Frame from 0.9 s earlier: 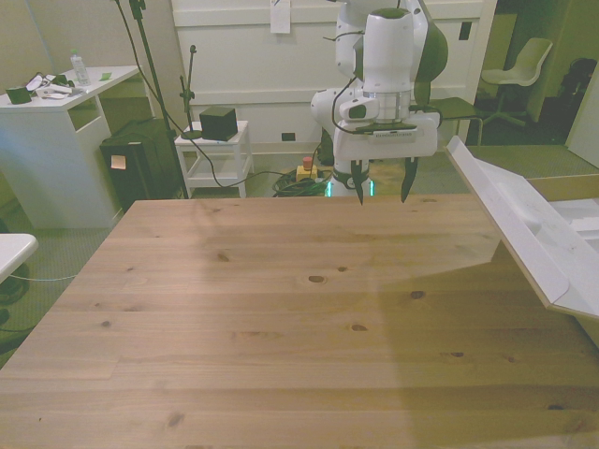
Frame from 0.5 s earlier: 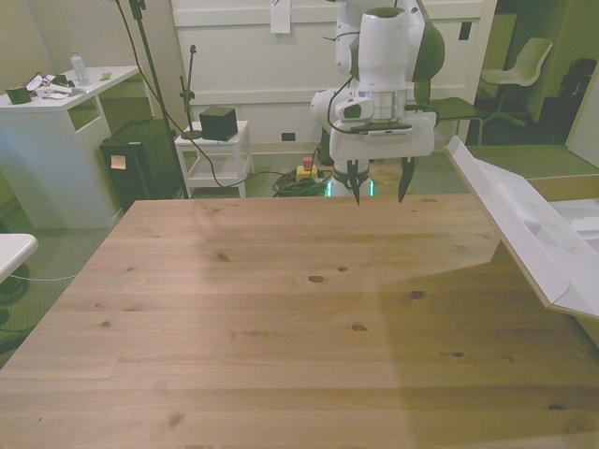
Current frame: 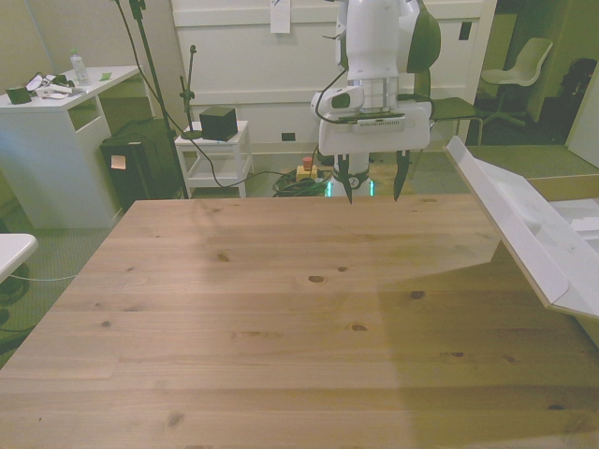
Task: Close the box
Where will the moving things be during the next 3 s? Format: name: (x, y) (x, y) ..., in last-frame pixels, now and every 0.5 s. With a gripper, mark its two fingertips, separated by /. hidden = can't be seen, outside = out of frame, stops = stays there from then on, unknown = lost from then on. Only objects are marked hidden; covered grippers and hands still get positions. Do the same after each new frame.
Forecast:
cardboard box with hinged lid: (545, 233) (545, 233) (545, 233) (559, 235) (561, 237) (564, 239) (565, 240)
gripper: (354, 200)/(394, 197) (357, 219)/(401, 213) (391, 220)/(434, 212) (429, 218)/(471, 207) (497, 188)/(538, 176) (597, 205)/outside (551, 183)/(589, 174)

